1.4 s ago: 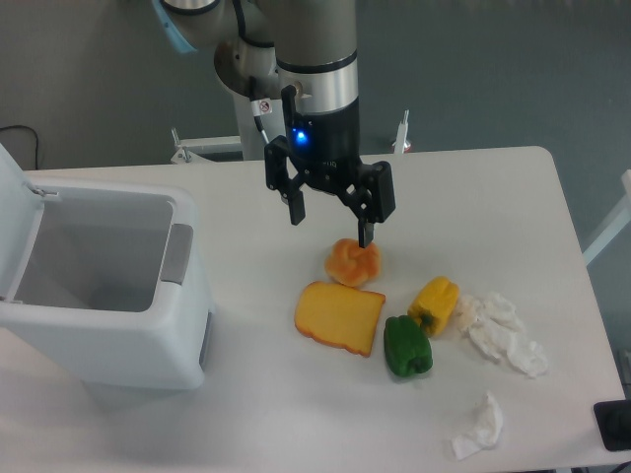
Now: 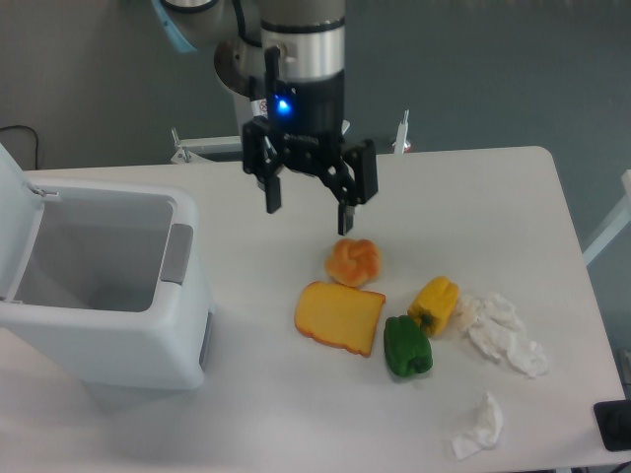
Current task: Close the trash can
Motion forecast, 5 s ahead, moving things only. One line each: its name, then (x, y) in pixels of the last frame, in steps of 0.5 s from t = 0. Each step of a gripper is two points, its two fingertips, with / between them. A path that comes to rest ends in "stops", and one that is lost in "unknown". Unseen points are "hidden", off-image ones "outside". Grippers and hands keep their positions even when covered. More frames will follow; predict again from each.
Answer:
white trash can lid: (10, 219) (10, 219) (10, 219) (10, 219) (10, 219) (10, 219) (10, 219) (14, 216) (18, 213) (24, 213) (39, 225)
gripper: (344, 233)/(279, 211) (277, 194)/(199, 173) (126, 161)/(43, 122) outside outside outside outside outside outside outside (43, 197)/outside

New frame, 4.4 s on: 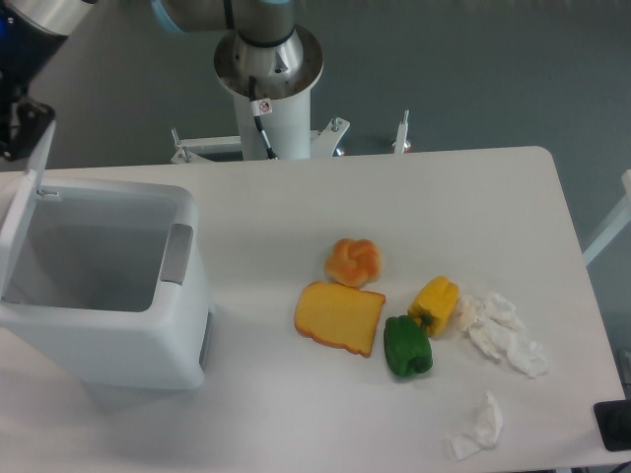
white trash can lid: (21, 211) (36, 222) (51, 233) (63, 241) (71, 243) (79, 245) (83, 248) stops
gripper: outside (28, 192)/outside (78, 211)/(9, 166) (116, 232)/(49, 191) (138, 242)/(71, 203) (144, 249)/(78, 211) (148, 256)/(83, 219) (157, 259)/(91, 222) (226, 232)/(152, 202) (353, 218)/(277, 208) (490, 159)/(420, 163)

